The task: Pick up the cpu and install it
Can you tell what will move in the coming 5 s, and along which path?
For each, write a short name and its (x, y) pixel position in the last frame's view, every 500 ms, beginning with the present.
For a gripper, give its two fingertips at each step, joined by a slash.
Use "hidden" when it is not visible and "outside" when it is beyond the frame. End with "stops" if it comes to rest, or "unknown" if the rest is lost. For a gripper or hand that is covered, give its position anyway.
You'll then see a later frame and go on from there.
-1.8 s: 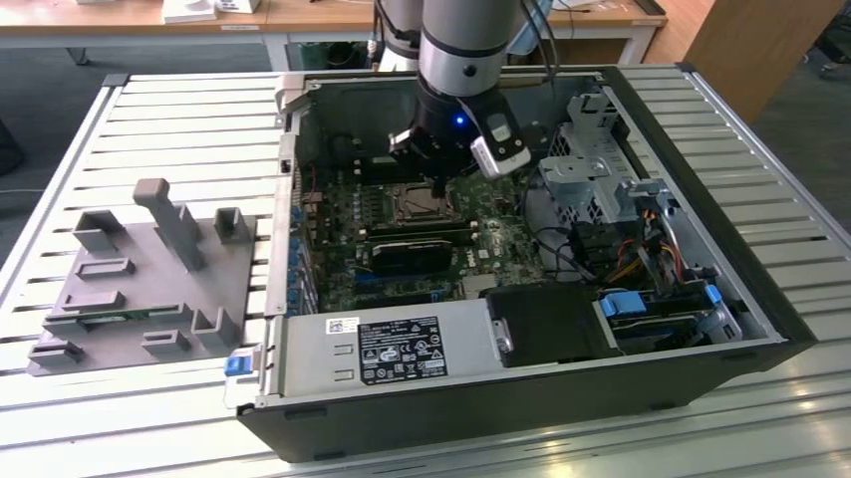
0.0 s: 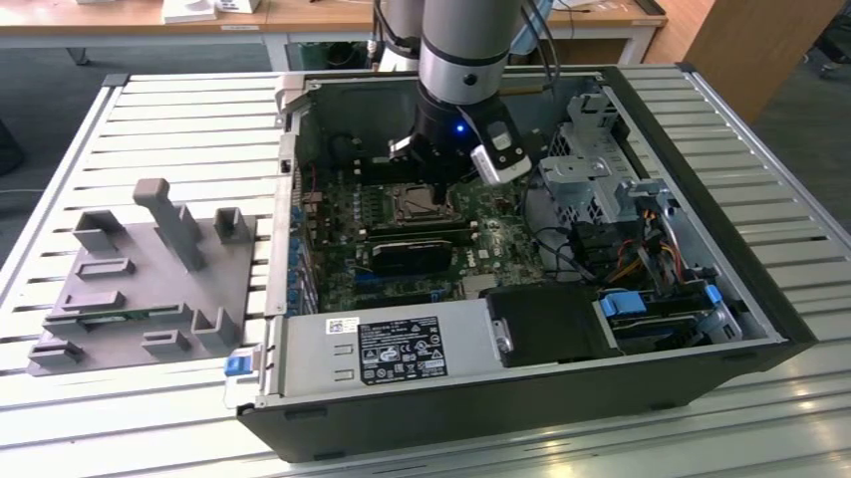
gripper: (438, 209)/(438, 209) (438, 209)/(437, 209) (437, 209)/(437, 209) (437, 210)/(436, 210) (429, 212)/(429, 212) (428, 213)/(428, 213) (428, 214)/(427, 214) (426, 216)/(425, 216) (420, 218)/(420, 218) stops

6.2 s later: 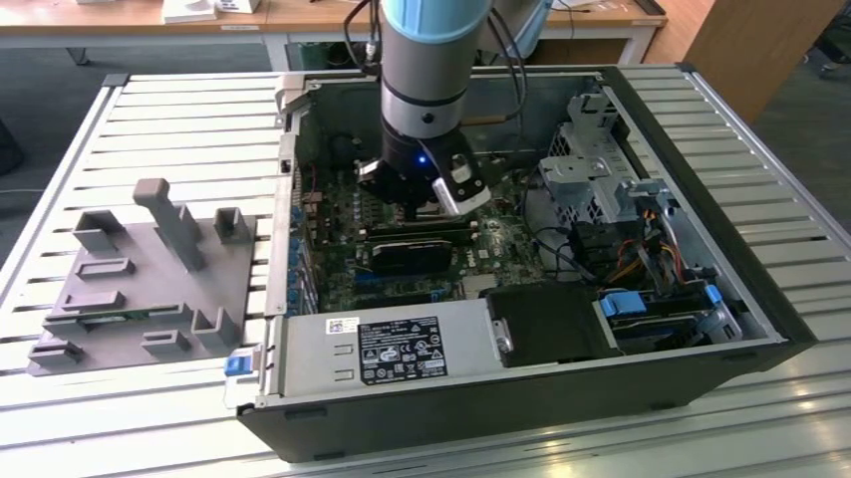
gripper: (410, 226)/(410, 226) (406, 227)/(406, 227) (406, 230)/(405, 230) (406, 230)/(405, 230) (404, 231)/(403, 231) (402, 233)/(401, 233) (399, 233)/(398, 233) stops

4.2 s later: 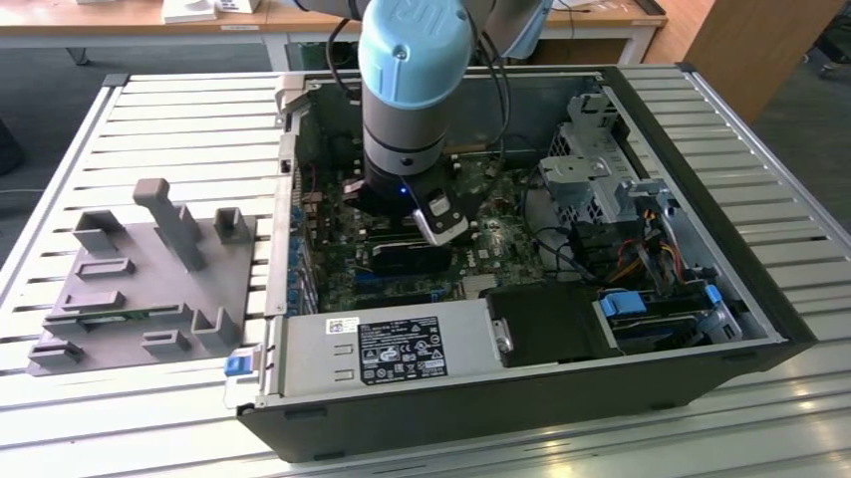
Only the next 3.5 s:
gripper: (396, 231)/(396, 231) (394, 230)/(393, 230) (393, 231)/(393, 231) (392, 229)/(392, 229) (392, 226)/(392, 226) (392, 221)/(392, 221) (392, 217)/(391, 217) (392, 214)/(391, 214)

